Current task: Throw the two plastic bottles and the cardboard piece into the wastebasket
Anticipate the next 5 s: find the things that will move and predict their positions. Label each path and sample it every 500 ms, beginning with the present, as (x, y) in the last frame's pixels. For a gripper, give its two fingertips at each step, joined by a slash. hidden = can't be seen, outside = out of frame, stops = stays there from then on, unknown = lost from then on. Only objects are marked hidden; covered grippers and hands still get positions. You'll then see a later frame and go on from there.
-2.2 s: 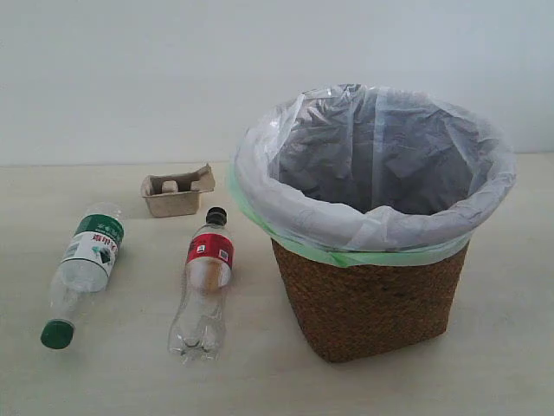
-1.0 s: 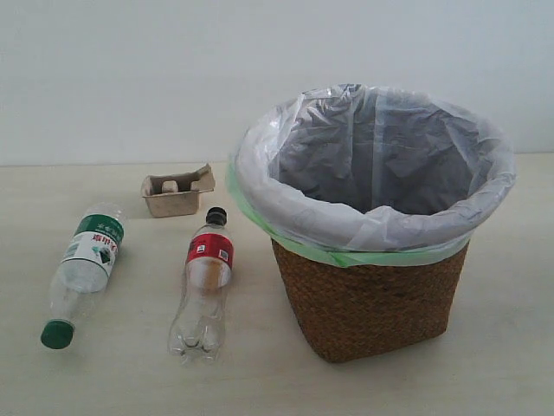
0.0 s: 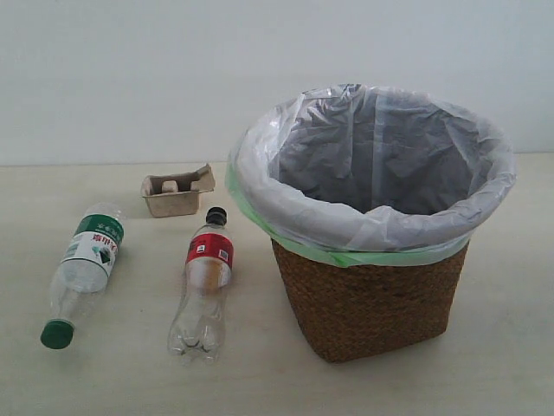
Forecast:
green-label plastic bottle: (86, 272) (86, 272) (86, 272) (86, 272) (60, 244) hidden hidden (267, 94) hidden hidden hidden
robot's left gripper: outside (6, 214)/(84, 211) (58, 236)/(125, 236) (78, 259)/(131, 260) (79, 256)/(117, 255) outside outside outside outside (91, 64)/(147, 98) (150, 150)/(166, 199)

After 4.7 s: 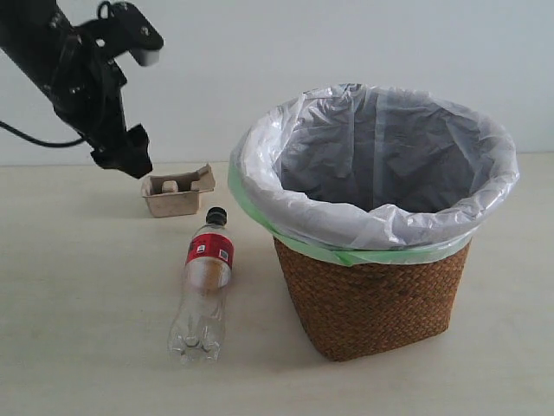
brown cardboard piece: (176, 192) (177, 192) (178, 191) (177, 190) (172, 187) (175, 186) (177, 185) (177, 185) (177, 185) (174, 185) (154, 192)
robot's left gripper: (122, 115)/(153, 162) (175, 146)/(185, 197) (172, 159)/(179, 207) (169, 174)/(171, 201) (138, 173)/(138, 176) (158, 149)/(176, 188) (163, 155)/(184, 207) (172, 153)/(189, 205) (172, 151)/(188, 204) (176, 169)/(183, 196) (159, 175)/(165, 195)

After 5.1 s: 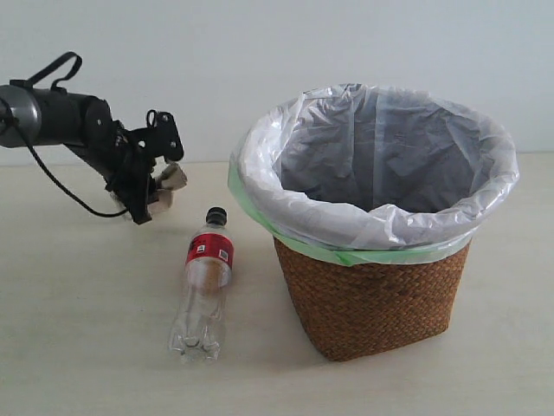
brown cardboard piece: (151, 192) (66, 114) hidden (290, 54) hidden hidden hidden hidden hidden hidden hidden
red-label plastic bottle: (203, 289) (203, 289) (203, 289) (203, 289) (203, 289) (203, 289) (203, 289) (202, 288) (196, 284) (93, 233) hidden
robot's left gripper: (154, 173)/(161, 192) (66, 93)/(84, 112) outside (267, 19)/(311, 44) (271, 9)/(335, 58) (109, 50)/(167, 111) (112, 204)/(171, 222) (174, 243)/(225, 250) (197, 269)/(237, 282) (92, 222)/(126, 236) outside

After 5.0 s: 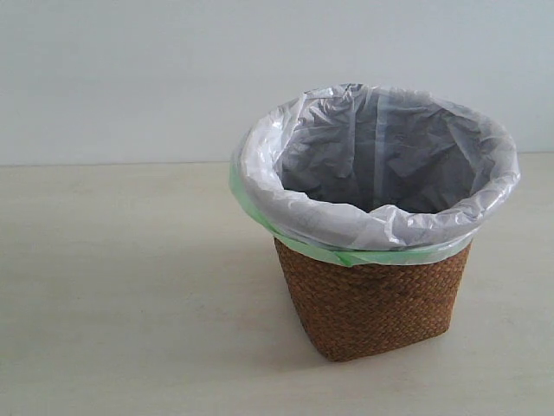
robot's left gripper: outside (157, 42)/(202, 44) outside (174, 34)/(180, 36) outside outside stops

